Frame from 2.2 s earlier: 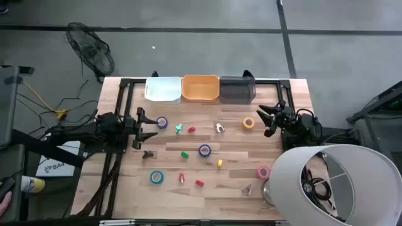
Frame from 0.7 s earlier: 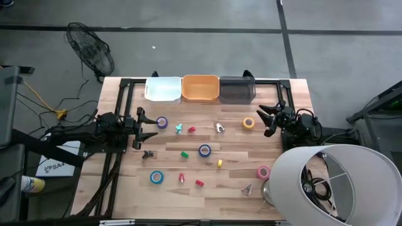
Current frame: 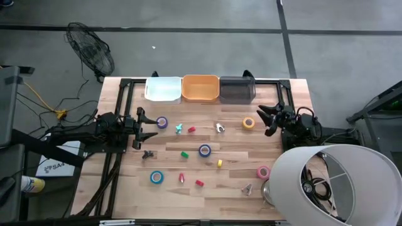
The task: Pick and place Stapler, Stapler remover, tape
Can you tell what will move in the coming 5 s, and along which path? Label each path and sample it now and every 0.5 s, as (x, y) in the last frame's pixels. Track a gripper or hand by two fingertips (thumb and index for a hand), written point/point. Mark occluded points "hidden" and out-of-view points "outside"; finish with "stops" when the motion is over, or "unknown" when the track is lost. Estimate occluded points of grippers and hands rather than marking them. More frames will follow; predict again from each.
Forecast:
robot's right gripper: (256, 111)/(258, 106) (262, 104)/(265, 102) (261, 102)/(265, 101) (258, 104)/(263, 103) (259, 105)/(264, 105) (257, 111)/(262, 110) (254, 117)/(262, 116) (252, 120)/(261, 119) stops

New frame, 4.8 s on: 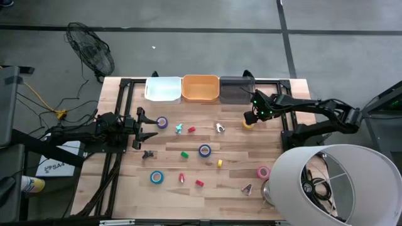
yellow tape roll: (249, 123) (249, 123) (249, 123) (250, 124) hidden hidden hidden hidden hidden hidden (241, 91)
robot's right gripper: (251, 120)/(258, 118) (250, 122)/(258, 120) (250, 124)/(258, 122) (252, 124)/(256, 123) (250, 121)/(251, 120) (242, 96)/(244, 96) (244, 83)/(246, 83) (245, 87)/(246, 87) stops

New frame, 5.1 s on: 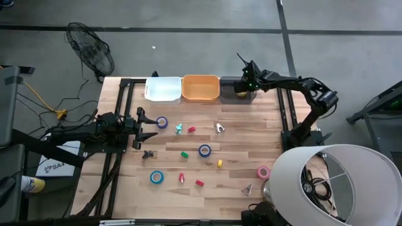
robot's right gripper: (242, 87)/(247, 86) (244, 82)/(249, 82) (246, 92)/(250, 90) (245, 110)/(249, 108) (247, 125)/(251, 123) (256, 140)/(261, 138) (260, 160)/(264, 156) (266, 166)/(267, 160) (265, 168)/(267, 162) (264, 167)/(266, 161) (266, 170)/(267, 165)

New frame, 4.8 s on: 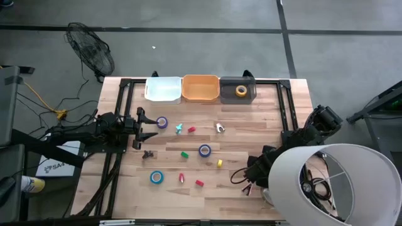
hand on the right: outside outside outside outside outside outside outside (244, 225)/(248, 219) (246, 225)/(251, 215) (246, 224)/(252, 212) (246, 222)/(251, 207)
robot's right gripper: (266, 170)/(267, 164) (265, 168)/(266, 163) (262, 165)/(263, 163) (254, 158)/(255, 157) (240, 141)/(240, 140) (233, 114)/(234, 113) (233, 95)/(235, 94) (240, 85)/(242, 84) (244, 83)/(246, 83) (245, 85)/(247, 84) (245, 88)/(247, 87)

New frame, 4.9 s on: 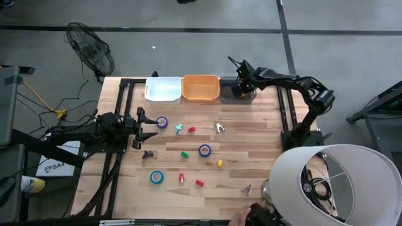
robot's right gripper: (244, 88)/(246, 88) (245, 87)/(247, 86) (243, 87)/(249, 85) (241, 86)/(246, 83) (228, 99)/(232, 95) (220, 119)/(222, 112) (215, 138)/(214, 131) (209, 149)/(208, 142) (209, 157)/(206, 150) (209, 157)/(207, 151) (209, 153)/(208, 151)

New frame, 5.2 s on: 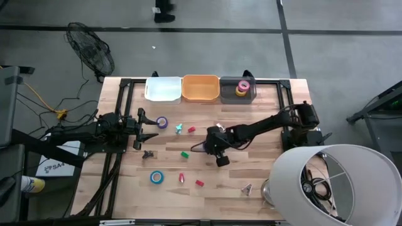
dark blue tape roll: (209, 146) hidden hidden hidden hidden hidden hidden hidden hidden hidden (228, 92)
robot's right gripper: (209, 150)/(209, 149) (216, 120)/(217, 119) (228, 93)/(229, 92) (227, 89)/(228, 88) (226, 90)/(227, 89) (224, 91)/(228, 89) (226, 90)/(231, 86) (224, 95)/(229, 92) (222, 101)/(227, 98) (224, 111)/(230, 108) (220, 116)/(231, 111)

